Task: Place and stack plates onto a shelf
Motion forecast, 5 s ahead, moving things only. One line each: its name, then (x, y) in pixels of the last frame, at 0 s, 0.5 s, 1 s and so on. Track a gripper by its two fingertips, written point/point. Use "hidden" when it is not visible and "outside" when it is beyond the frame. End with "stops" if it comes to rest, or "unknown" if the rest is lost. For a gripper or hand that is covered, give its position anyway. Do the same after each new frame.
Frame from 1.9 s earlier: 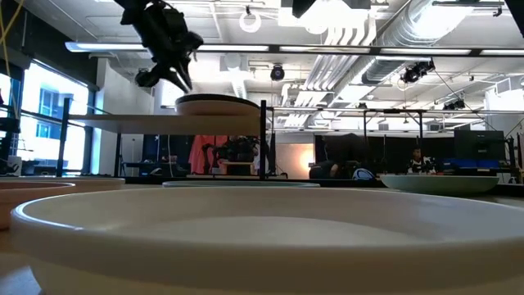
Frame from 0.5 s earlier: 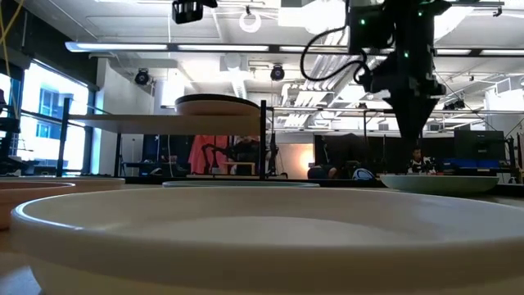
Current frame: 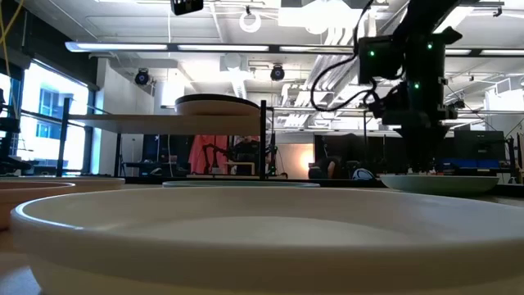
green plate: (439, 184) (439, 184) (443, 184) (431, 160) (413, 130) (385, 90) (351, 58) (313, 52) (295, 72) (286, 70) (280, 70)
robot's left gripper: outside outside outside outside (215, 12)/(216, 7) (202, 40)/(203, 37) (202, 60)/(208, 54) (202, 65)/(210, 59) (209, 62)/(218, 56) (224, 71)/(233, 65) (228, 84)/(238, 79)
robot's right gripper: (416, 169)/(423, 166) (428, 187)/(434, 184) (434, 188)/(434, 187) (414, 158)/(414, 158) (382, 109)/(382, 109) (359, 67)/(359, 67) (347, 39)/(347, 39) (332, 38)/(332, 38) (323, 62)/(323, 62) (312, 58)/(312, 58) (312, 59)/(312, 59)

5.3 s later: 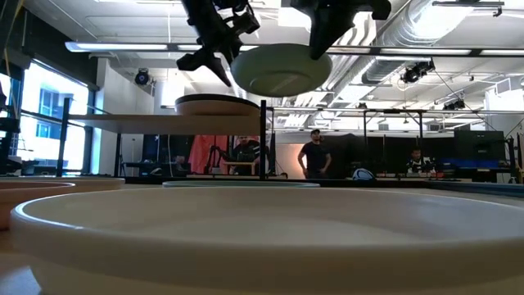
green plate: (281, 70) (280, 69) (271, 70) (244, 69) (218, 79) (218, 86) (218, 93) (218, 97) stops
robot's left gripper: (230, 86)/(237, 82) (235, 84)/(235, 84) (230, 85)/(230, 85) (205, 74)/(205, 74) (179, 83)/(179, 83) (181, 98)/(182, 98) (183, 100)/(183, 100) (181, 100)/(187, 99) (175, 96)/(181, 94) (187, 71)/(193, 66) (182, 35)/(185, 26)
robot's right gripper: (313, 59)/(313, 59) (312, 59)/(312, 59) (316, 59)/(311, 57) (326, 50)/(318, 46) (329, 49)/(321, 46) (329, 50)/(321, 46) (329, 50)/(321, 46) (329, 50)/(321, 46) (329, 50)/(321, 46) (344, 59)/(339, 59) (341, 44)/(345, 53)

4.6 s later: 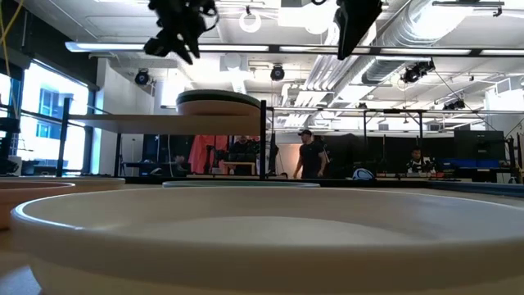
robot's left gripper: (191, 64)/(197, 59) (171, 27)/(173, 18) outside outside outside outside outside stops
robot's right gripper: (344, 57)/(340, 60) (339, 41)/(344, 50) (333, 42)/(344, 53) (335, 77)/(349, 87) (357, 106)/(376, 115) (477, 107)/(510, 112) outside outside outside outside outside

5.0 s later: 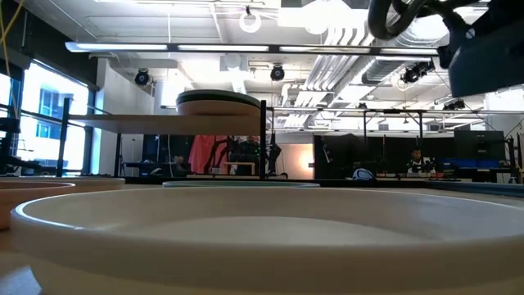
light grey plate: hidden hidden hidden (337, 52) (300, 48) (274, 48) (258, 44) (256, 40) (254, 43) (246, 57) (231, 71)
robot's left gripper: outside outside outside (157, 32)/(161, 26) (183, 47)/(189, 42) (194, 50)/(201, 45) (202, 48)/(209, 43) (206, 60)/(214, 56) (212, 59)/(213, 59) (206, 64)/(206, 64) (192, 78)/(193, 78)
robot's right gripper: outside outside (364, 34)/(364, 34) (302, 18)/(302, 18) (299, 30)/(299, 30) (293, 37)/(293, 37) (283, 35)/(283, 35) (280, 19)/(280, 19) (284, 22)/(284, 22) (295, 26)/(289, 25) (304, 1)/(299, 4)

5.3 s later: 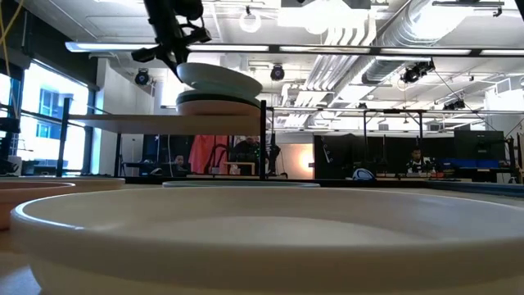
light grey plate: (219, 80) (219, 88) (220, 93) (220, 93) (220, 93) (220, 92) (220, 95) stops
robot's left gripper: (183, 83)/(183, 82) (185, 94)/(186, 94) (186, 97)/(186, 97) (188, 97)/(188, 96) (189, 96)/(190, 96) (186, 96)/(193, 94) (178, 92)/(185, 89) (193, 86)/(200, 83) (194, 100)/(201, 97) (197, 107)/(204, 105) (196, 84)/(203, 80)

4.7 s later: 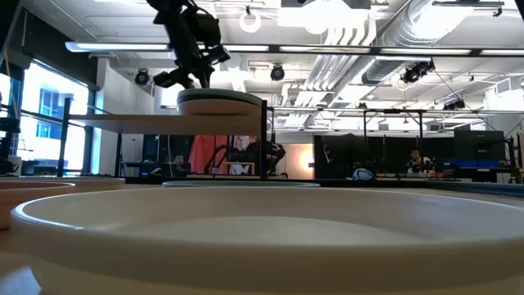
pale blue-green rimmed plate: (241, 191) (241, 191) (241, 191) (241, 191) (241, 191) (241, 191) (241, 191) (246, 191) (246, 166) (234, 105) (228, 51)
robot's left gripper: (199, 104)/(206, 101) (193, 57)/(198, 51) (139, 17)/(142, 8) outside outside outside outside outside outside outside (141, 13)/(147, 8)
robot's right gripper: outside/(301, 2) outside/(305, 6) (305, 34)/(312, 42) (313, 88)/(328, 93) (304, 138)/(323, 143) (304, 175)/(323, 179) (300, 191)/(314, 194) (311, 196)/(312, 196) (312, 180)/(312, 180) (294, 118)/(294, 118) (270, 38)/(270, 38)

